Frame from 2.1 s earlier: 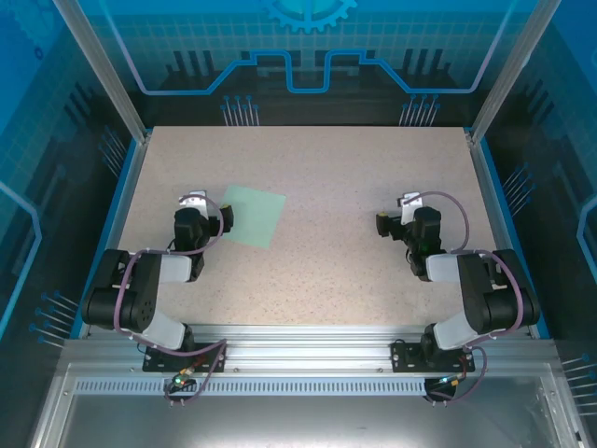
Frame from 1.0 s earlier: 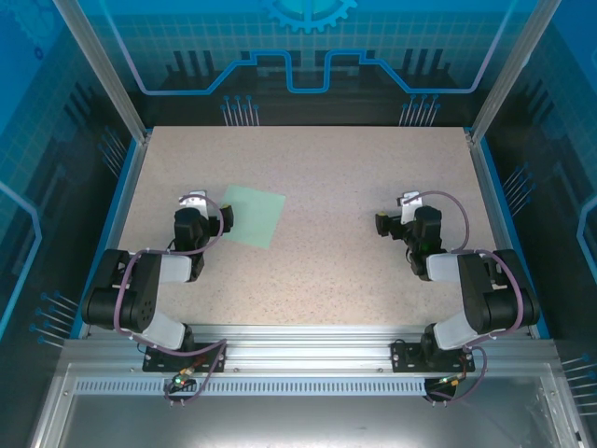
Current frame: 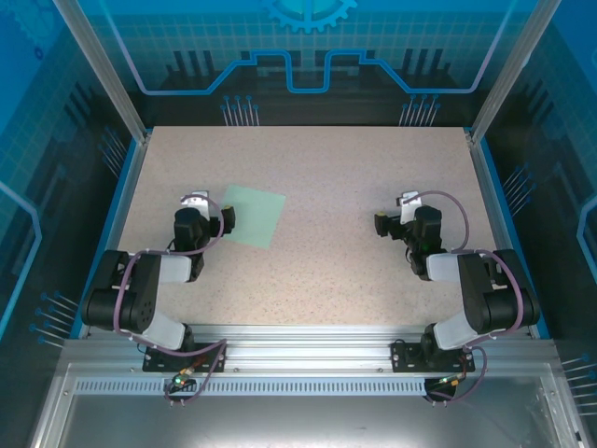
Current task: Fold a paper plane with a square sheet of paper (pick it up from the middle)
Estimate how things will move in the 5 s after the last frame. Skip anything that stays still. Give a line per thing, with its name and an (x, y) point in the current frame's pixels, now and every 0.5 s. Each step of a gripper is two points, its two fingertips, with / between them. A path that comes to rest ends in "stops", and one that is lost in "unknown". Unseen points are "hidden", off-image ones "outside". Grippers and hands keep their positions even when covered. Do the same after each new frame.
light green paper sheet: (248, 216) (248, 216) (248, 216) (248, 216) (272, 227) (303, 248) (303, 248) (310, 248) (320, 247) stops
robot's left gripper: (195, 208)/(226, 207) (193, 185)/(222, 175) (234, 205)/(257, 196) (240, 219)/(264, 210) (266, 231)/(288, 220) (286, 253)/(310, 240) (241, 245)/(265, 230) (235, 245)/(260, 232) (232, 240)/(257, 232) (228, 235)/(254, 226) (226, 241)/(253, 232)
robot's right gripper: (381, 213)/(411, 208) (392, 186)/(425, 187) (365, 221)/(391, 224) (353, 231)/(378, 235) (363, 236)/(389, 240) (341, 250)/(363, 251) (294, 264)/(312, 262) (304, 271)/(323, 269) (325, 254)/(347, 248) (327, 236)/(361, 226) (318, 250)/(348, 247)

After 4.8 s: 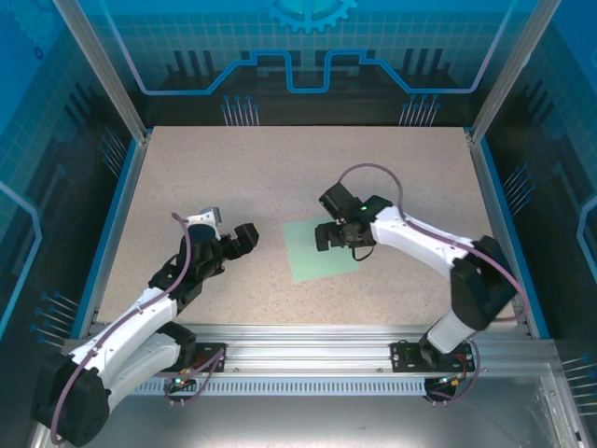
light green paper sheet: (320, 247) (320, 247) (320, 247) (320, 247) (320, 247) (320, 247) (321, 247) (322, 246) (299, 232) (317, 245) (322, 249)
robot's left gripper: (225, 237)/(252, 228) (228, 250)/(255, 240) (232, 251)/(259, 242) (233, 250)/(259, 241) (235, 252)/(261, 243) (236, 249)/(262, 240) (235, 251)/(261, 242) (235, 250)/(261, 241) (238, 245)/(264, 236) (250, 249)/(274, 239) (269, 241)/(294, 232)
robot's right gripper: (325, 242)/(357, 238) (306, 251)/(335, 247) (300, 254)/(330, 247) (300, 257)/(330, 249) (302, 250)/(332, 243) (303, 252)/(330, 245) (306, 251)/(326, 245) (311, 249)/(322, 247) (297, 234)/(307, 235) (317, 244)/(333, 248) (329, 248)/(348, 251)

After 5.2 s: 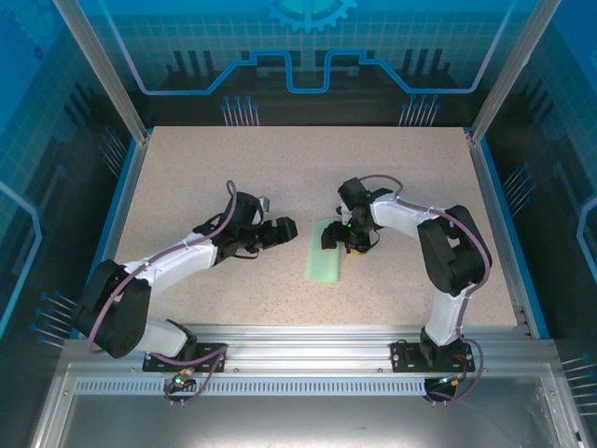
robot's left gripper: (272, 240)/(294, 232) (273, 240)/(294, 232) (274, 239)/(295, 231) (275, 239)/(295, 231) (275, 239)/(295, 232) (285, 240)/(288, 239) (301, 240)/(301, 240) (310, 241)/(310, 241) stops

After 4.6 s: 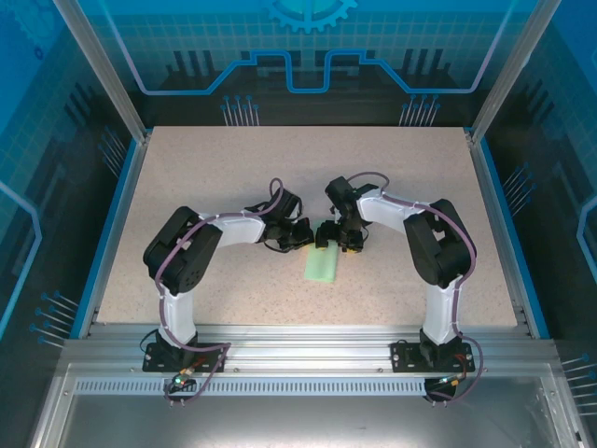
robot's right gripper: (323, 249)/(345, 252) (322, 248)/(344, 251) (334, 243)/(343, 246) (327, 248)/(333, 250) (330, 252)/(337, 255) (322, 240)/(330, 243) (325, 251)/(332, 254) (327, 252)/(333, 255) (329, 260)/(336, 263) (324, 263)/(331, 266) (326, 268)/(333, 271)

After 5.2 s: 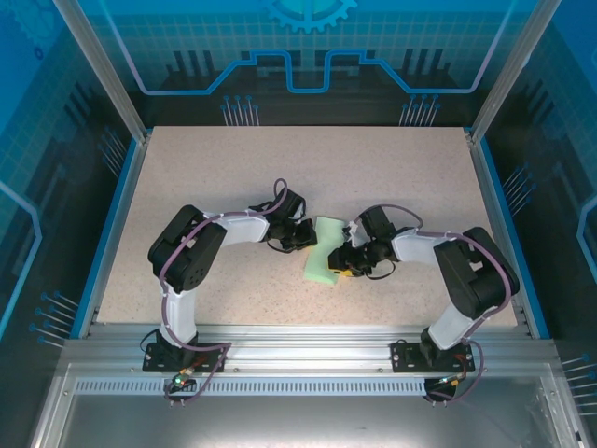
robot's right gripper: (327, 268)/(335, 271) (322, 276)/(331, 279) (324, 277)/(332, 280) (327, 278)/(335, 281) (331, 241)/(339, 245) (331, 242)/(339, 246) (333, 237)/(341, 242) (334, 227)/(341, 232) (334, 226)/(342, 231) (333, 220)/(341, 225) (335, 218)/(343, 224)

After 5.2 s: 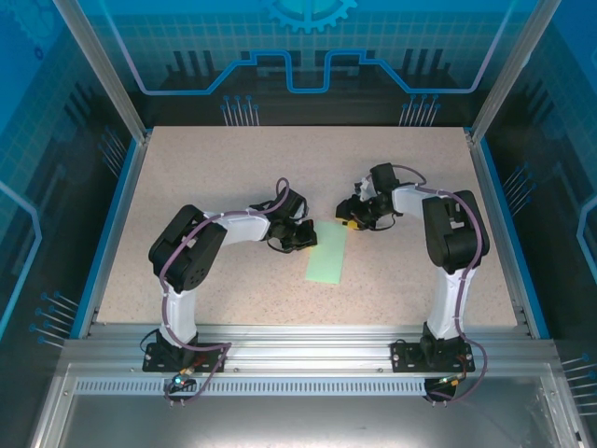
robot's left gripper: (314, 245)/(314, 245) (314, 246)/(314, 246) (299, 255)/(309, 252) (295, 264)/(305, 260) (297, 266)/(307, 262) (300, 269)/(310, 265) (302, 270)/(312, 266) (302, 272)/(312, 268) stops
robot's right gripper: (335, 218)/(343, 224) (340, 215)/(350, 220) (340, 253)/(354, 255) (334, 263)/(345, 265) stops

